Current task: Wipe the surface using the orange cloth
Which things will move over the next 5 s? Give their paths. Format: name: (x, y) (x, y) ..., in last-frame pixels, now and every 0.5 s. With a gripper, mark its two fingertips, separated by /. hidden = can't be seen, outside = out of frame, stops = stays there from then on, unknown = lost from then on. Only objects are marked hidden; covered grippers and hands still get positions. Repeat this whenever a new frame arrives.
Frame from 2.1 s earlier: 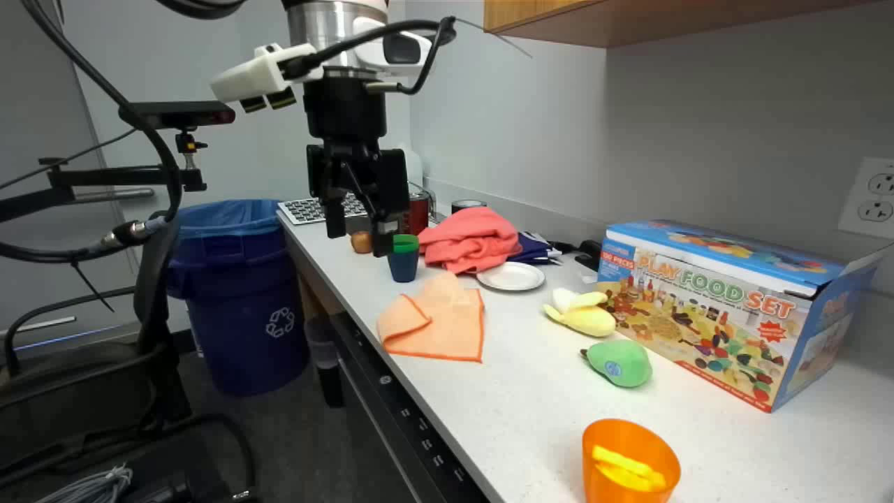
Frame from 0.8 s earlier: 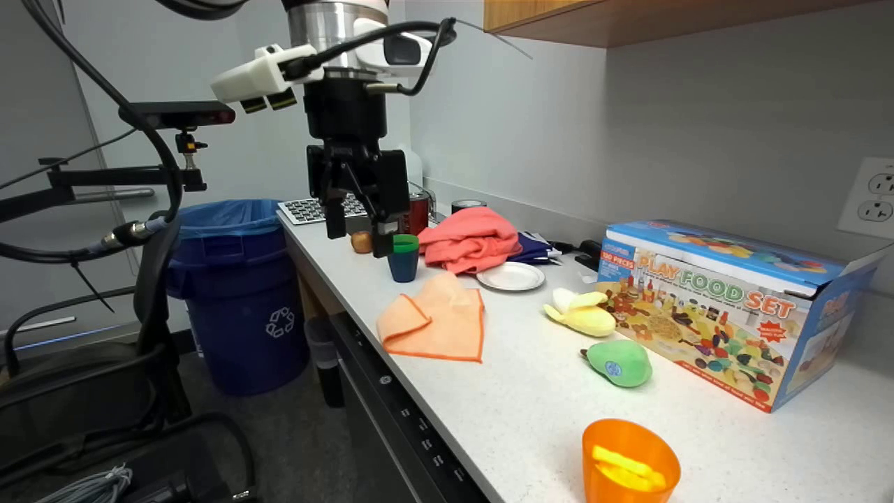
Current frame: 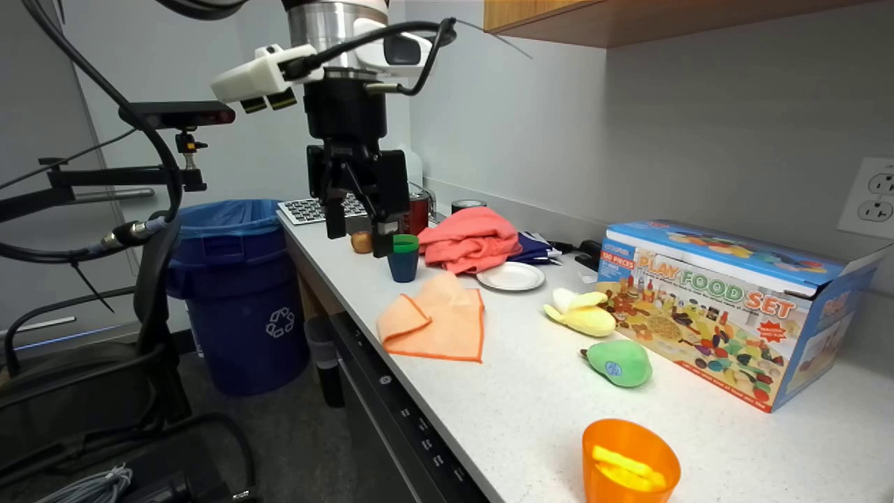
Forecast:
gripper: (384, 254)/(341, 238) (410, 248)/(366, 235) (452, 246)/(407, 236) (460, 253)/(417, 242) (462, 253)/(419, 242) (465, 256)/(423, 245) (464, 272)/(426, 256) (449, 284)/(410, 268) (464, 290)/(421, 284) (467, 289)/(426, 283) (466, 293)/(431, 284)

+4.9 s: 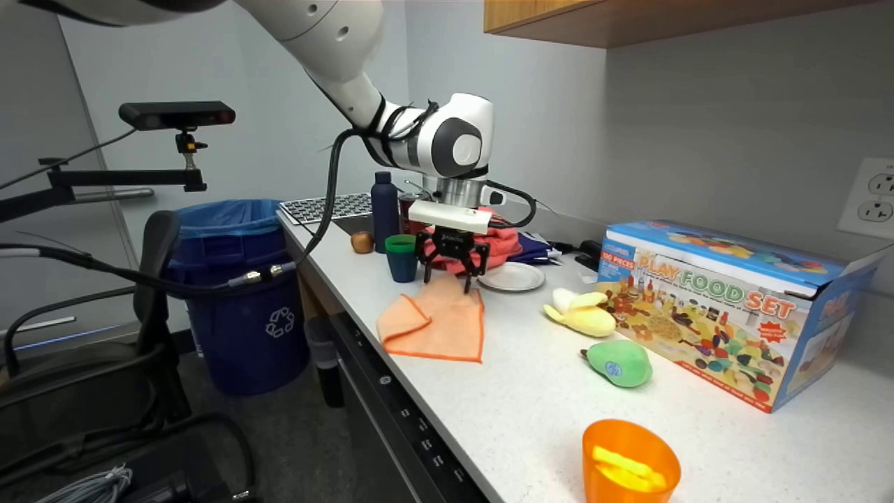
orange cloth: (437, 321) (437, 321) (437, 321) (437, 321) (436, 322) (431, 323) (429, 325) (430, 335) (446, 354) (470, 381) (495, 404)
gripper: (467, 292)/(430, 283) (452, 294)/(438, 290) (445, 291)/(444, 291) (455, 290)/(432, 283) (452, 297)/(416, 283) (440, 305)/(410, 294) (436, 306)/(426, 303) (436, 314)/(434, 313) (468, 330)/(466, 328) (497, 359)/(496, 357) (521, 381)/(519, 378)

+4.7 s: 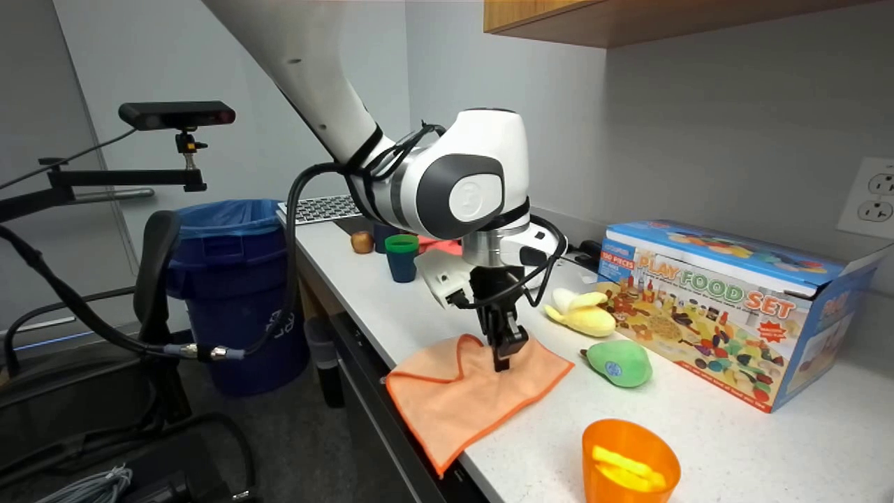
orange cloth: (472, 393) (506, 410) (513, 368) (518, 323) (486, 327) (456, 307) (438, 298) (441, 307) (443, 315) (450, 327) (457, 341)
gripper: (502, 368)/(500, 366) (533, 384)/(532, 381) (554, 335)/(552, 332) (527, 294)/(525, 292) (499, 314)/(496, 313) (449, 293)/(447, 292) (428, 287)/(426, 286) (422, 293)/(419, 292) (431, 299)/(429, 298) (446, 310)/(443, 309) (459, 320)/(456, 319)

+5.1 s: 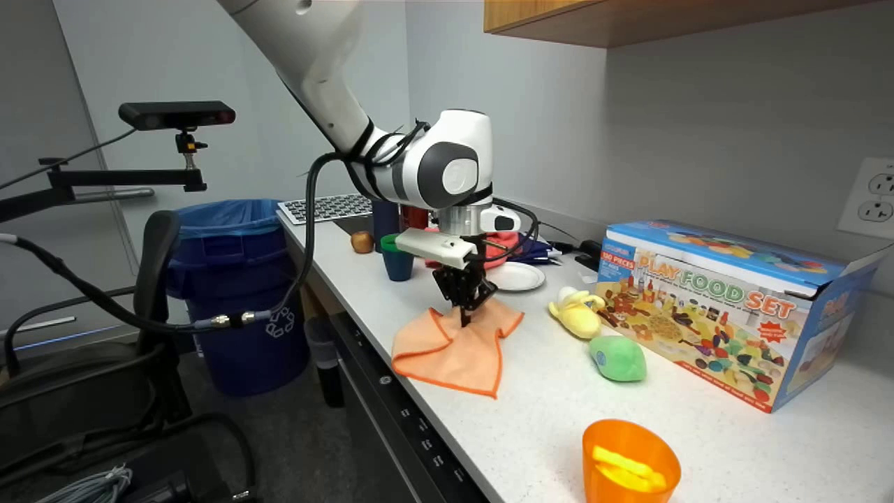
orange cloth: (458, 345) (473, 373) (490, 379) (505, 382) (493, 351) (486, 330) (491, 350) (496, 365) (492, 346) (478, 316) (478, 314)
gripper: (465, 325)/(462, 324) (493, 350)/(491, 349) (517, 383)/(515, 381) (523, 346)/(522, 344) (494, 308)/(492, 307) (492, 312)/(490, 311) (503, 325)/(500, 324) (517, 345)/(515, 344) (504, 325)/(502, 324) (479, 301)/(477, 300) (490, 299)/(468, 295)

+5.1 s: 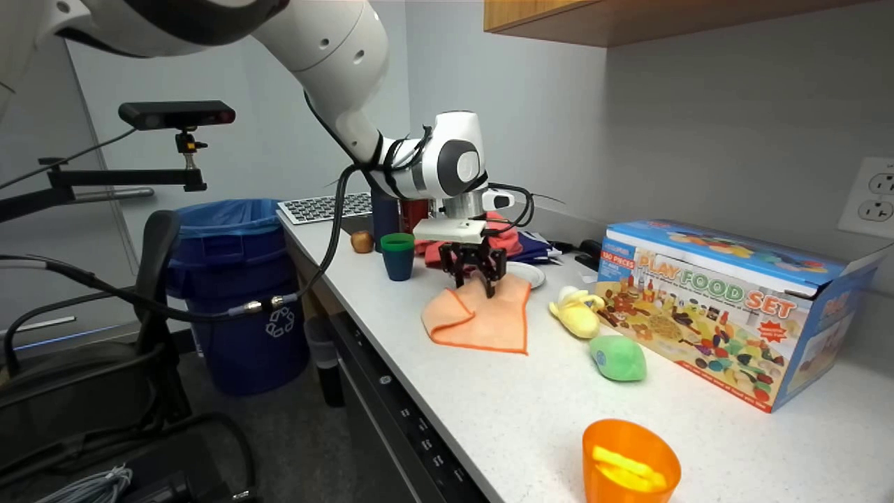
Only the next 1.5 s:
gripper: (491, 296)/(463, 292) (482, 261)/(444, 260) (453, 226)/(414, 228) (435, 202)/(392, 207)

